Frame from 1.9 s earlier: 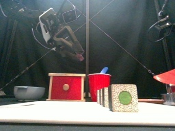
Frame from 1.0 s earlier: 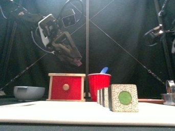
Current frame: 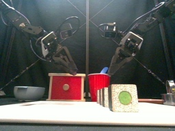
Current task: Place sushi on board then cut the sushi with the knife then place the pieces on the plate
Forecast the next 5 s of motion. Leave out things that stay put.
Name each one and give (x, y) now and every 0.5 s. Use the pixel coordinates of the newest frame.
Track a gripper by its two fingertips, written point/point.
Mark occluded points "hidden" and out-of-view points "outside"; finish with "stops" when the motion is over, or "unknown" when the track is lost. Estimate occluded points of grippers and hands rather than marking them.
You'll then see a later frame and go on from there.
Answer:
sushi piece with red centre: (105, 97) (105, 97) (105, 97) (122, 82) hidden hidden hidden hidden hidden hidden hidden
sushi piece with green centre: (109, 97) (109, 97) (109, 97) (109, 97) (109, 97) (109, 97) (109, 97) (109, 97) hidden hidden (139, 95)
robot's left gripper: (69, 75)/(69, 71) (68, 76)/(67, 72) (68, 76)/(67, 72) (68, 76)/(67, 73) (68, 76)/(67, 72) (67, 77)/(66, 73) (67, 77)/(66, 73) (67, 78)/(66, 74) stops
robot's right gripper: (110, 68)/(107, 73) (102, 81)/(100, 84) (101, 91)/(99, 92) (118, 79)/(117, 81) (121, 90)/(122, 91) (119, 89)/(121, 90) (112, 72)/(109, 77) (107, 84)/(104, 87) (112, 90)/(110, 92) (132, 85)/(133, 86) (134, 94)/(136, 95)

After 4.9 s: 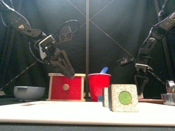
sushi piece with red centre: (113, 97) (113, 97) (113, 97) (113, 97) (122, 88) (132, 78) (150, 88) (153, 93) (155, 97) stops
robot's left gripper: (67, 78)/(66, 75) (67, 78)/(66, 75) (66, 80)/(64, 76) stops
robot's right gripper: (135, 94)/(136, 94) (133, 91)/(135, 92) (125, 66)/(119, 73) (113, 76)/(107, 82) (109, 91)/(105, 93) (128, 77)/(127, 80) (145, 89)/(147, 90) (146, 95)/(149, 96) (130, 68)/(127, 75) (130, 61)/(119, 74) (119, 84)/(110, 91)

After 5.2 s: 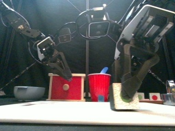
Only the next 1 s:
sushi piece with green centre: (125, 97) (131, 78) (134, 89)
robot's right gripper: (118, 85)/(112, 91) (127, 76)/(126, 79) (130, 90)/(132, 90)

